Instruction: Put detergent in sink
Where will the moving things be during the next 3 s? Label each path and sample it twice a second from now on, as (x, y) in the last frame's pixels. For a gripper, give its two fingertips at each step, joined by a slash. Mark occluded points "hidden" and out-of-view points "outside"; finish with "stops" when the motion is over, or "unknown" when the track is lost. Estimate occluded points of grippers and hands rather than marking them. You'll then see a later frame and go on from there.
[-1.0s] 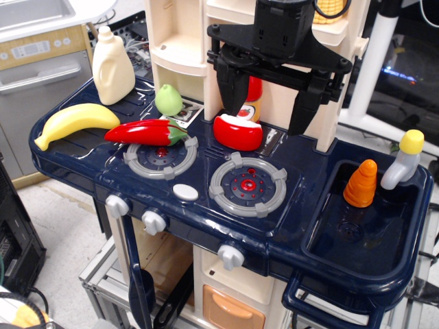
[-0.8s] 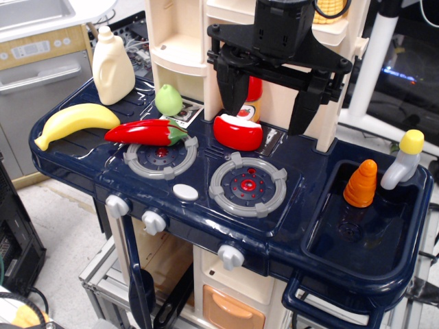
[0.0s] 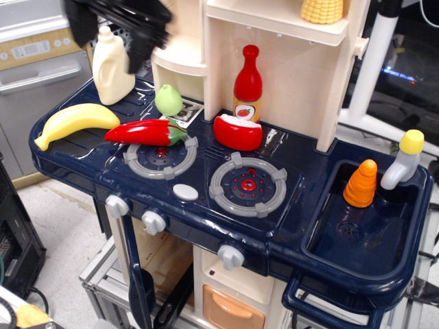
cream detergent bottle: (112, 70) (112, 70) (112, 70) (112, 70) (112, 68) (107, 27) (169, 44)
black robot gripper: (82, 46)/(134, 72) (75, 34)/(120, 55) (78, 38)/(117, 56) (88, 47)/(123, 62) (94, 58)/(120, 69) (95, 10)/(121, 20) (145, 23)/(189, 32)

